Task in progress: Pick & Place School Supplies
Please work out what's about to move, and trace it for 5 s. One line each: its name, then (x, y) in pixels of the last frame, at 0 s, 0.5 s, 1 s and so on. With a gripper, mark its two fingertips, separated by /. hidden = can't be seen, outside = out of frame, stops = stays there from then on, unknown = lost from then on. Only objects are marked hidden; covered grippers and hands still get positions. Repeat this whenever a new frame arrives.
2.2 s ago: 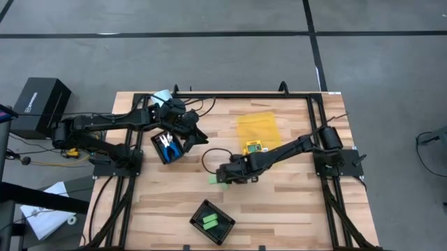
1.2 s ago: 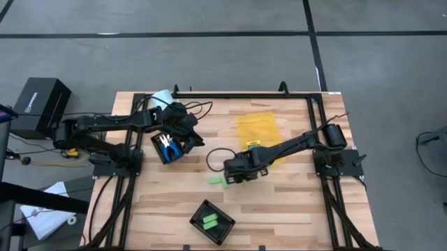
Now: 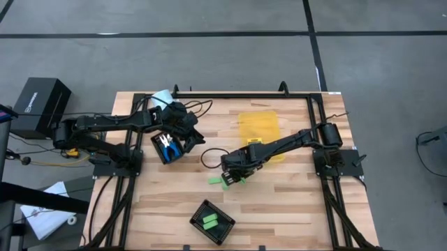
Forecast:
yellow plastic tray: (261, 137) (262, 136) (261, 134) (259, 127) (258, 122) stops
yellow packaged supplies: (257, 149) (258, 148) (257, 146) (255, 139) (254, 135) stops
robot's left gripper: (204, 138)/(205, 142) (205, 137)/(206, 141) (207, 135)/(208, 139) (207, 135)/(208, 139) (207, 135)/(208, 139) (200, 145)/(202, 148) stops
robot's right gripper: (236, 179)/(241, 176) (244, 190)/(249, 187) (257, 179)/(262, 176) (259, 160)/(263, 158) (252, 156)/(257, 155) (244, 169)/(248, 167) (239, 186)/(243, 183) (234, 180)/(239, 177) (235, 182)/(240, 180) (237, 181)/(239, 180) (236, 175)/(236, 175)

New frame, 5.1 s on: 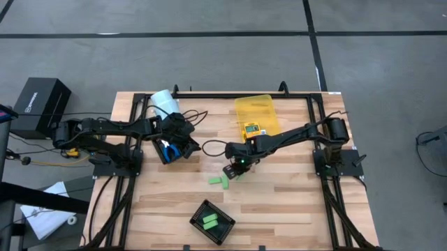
green eraser: (239, 176) (234, 162) (223, 189) (212, 217) (213, 219) (226, 223) stops
robot's right gripper: (235, 174)/(235, 174) (228, 160)/(228, 160) (217, 184)/(217, 184) (206, 214)/(206, 214) (203, 213)/(205, 211) (197, 195)/(200, 191) (224, 177)/(227, 174) (227, 173)/(227, 173) (224, 182)/(224, 182) (224, 178)/(224, 178) (226, 171)/(226, 171)

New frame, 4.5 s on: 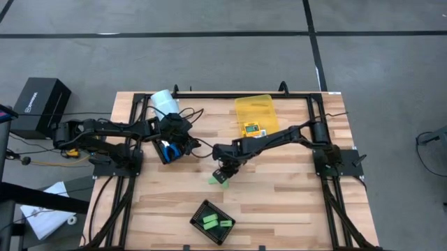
green eraser: (225, 181) (225, 180) (225, 182) (224, 179) (225, 187) (225, 189) stops
robot's left gripper: (199, 142)/(201, 145) (199, 142)/(201, 145) (199, 142)/(201, 145) (199, 142)/(201, 145) (196, 146)/(198, 149) (200, 149)/(201, 152) (200, 149)/(201, 151) (200, 152)/(201, 155) (200, 170)/(200, 172) (206, 173)/(206, 173) (201, 177)/(201, 177)
robot's right gripper: (224, 178)/(224, 178) (226, 171)/(226, 171) (226, 175)/(226, 175) (225, 178)/(225, 178) (224, 180)/(224, 180) (222, 174)/(222, 174) (221, 184)/(221, 184) (212, 164)/(212, 164) (217, 133)/(217, 133) (218, 139)/(218, 139) (218, 135)/(218, 135)

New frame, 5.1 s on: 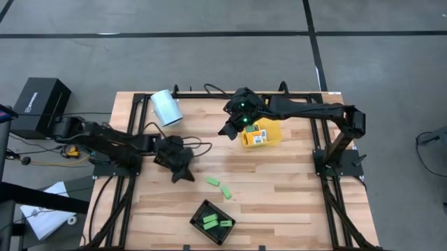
black basket with blue-handled tools: (170, 151) (173, 151) (177, 150) (180, 149) (193, 137) stops
robot's left gripper: (195, 180)/(195, 180) (168, 180)/(168, 180) (158, 174)/(158, 174) (171, 160)/(171, 160) (187, 148)/(187, 148) (194, 154)/(194, 154) (202, 171)/(202, 173) (209, 173)/(209, 179) (210, 177)/(210, 177) (210, 178)/(210, 178) (208, 181)/(208, 181)
robot's right gripper: (219, 133)/(219, 133) (222, 135)/(222, 135) (223, 129)/(223, 129) (225, 125)/(225, 125) (225, 122)/(225, 122) (225, 119)/(225, 119) (230, 112)/(230, 112) (230, 112)/(230, 112) (230, 112)/(230, 112) (230, 113)/(230, 113) (241, 136)/(241, 136)

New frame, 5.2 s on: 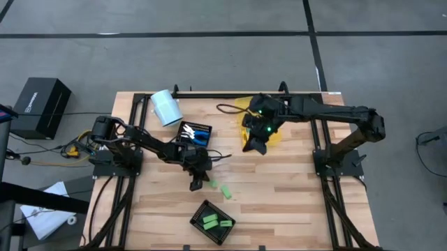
robot's left gripper: (209, 181)/(209, 181) (212, 179)/(212, 179) (215, 175)/(215, 175) (209, 149)/(210, 153) (203, 144)/(204, 148) (196, 140)/(196, 144) (192, 139)/(193, 142) (191, 141)/(191, 144) (188, 147)/(189, 150) (190, 145)/(191, 149) (188, 149)/(188, 153)
robot's right gripper: (243, 149)/(243, 149) (241, 166)/(242, 164) (230, 176)/(232, 172) (224, 179)/(227, 177) (235, 186)/(238, 184) (225, 190)/(229, 188) (224, 194)/(230, 191) (224, 191)/(229, 189) (226, 187)/(231, 184) stops

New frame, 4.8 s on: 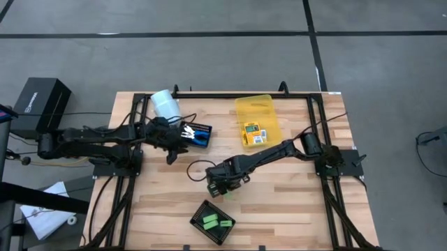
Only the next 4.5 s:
green eraser: (227, 193) (228, 192) (228, 192) (227, 192) (228, 175) hidden hidden hidden hidden hidden
robot's right gripper: (225, 189)/(230, 187) (228, 187)/(232, 185) (228, 186)/(229, 185) (227, 185)/(228, 184) (224, 173)/(224, 173) (225, 174)/(225, 174) (229, 175)/(234, 171) (227, 168)/(232, 160) (226, 168)/(228, 160) (223, 169)/(224, 161)

